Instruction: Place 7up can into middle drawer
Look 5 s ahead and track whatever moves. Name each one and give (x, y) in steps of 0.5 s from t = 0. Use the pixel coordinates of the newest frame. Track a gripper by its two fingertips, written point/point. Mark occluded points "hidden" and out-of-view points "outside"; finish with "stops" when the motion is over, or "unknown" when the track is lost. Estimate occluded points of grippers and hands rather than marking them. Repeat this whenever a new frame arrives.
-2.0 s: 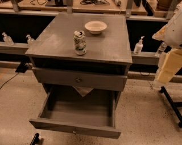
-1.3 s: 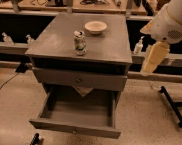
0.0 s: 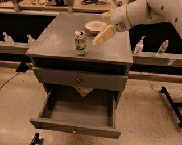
7up can: (80, 43) (80, 43) (80, 43) (80, 43) (80, 43) (88, 41) (100, 40) (108, 42) (102, 50) (98, 67) (92, 82)
robot gripper with yellow fingers: (94, 43)/(102, 15) (85, 44)/(97, 16) (79, 44)/(91, 21) (75, 44)/(83, 28) (71, 44)/(76, 34) (80, 41)/(86, 30) (92, 41)/(96, 27) (99, 44)/(104, 29) (94, 50)/(100, 37) (91, 66)/(95, 55) (85, 82)/(90, 70)

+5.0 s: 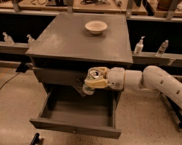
7up can: (92, 82) (92, 96) (93, 105) (93, 111) (93, 117) (91, 112) (91, 106) (91, 106) (91, 105) (89, 104) (86, 104)
robot gripper with yellow fingers: (85, 82)/(90, 70) (87, 98)/(90, 85) (88, 108)/(90, 95) (88, 113)/(90, 101) (88, 119)/(90, 108) (85, 114)/(89, 103) (85, 108)/(90, 98) (85, 106)/(91, 98) (85, 105)/(91, 97) (83, 104)/(89, 96) (80, 109)/(87, 93)

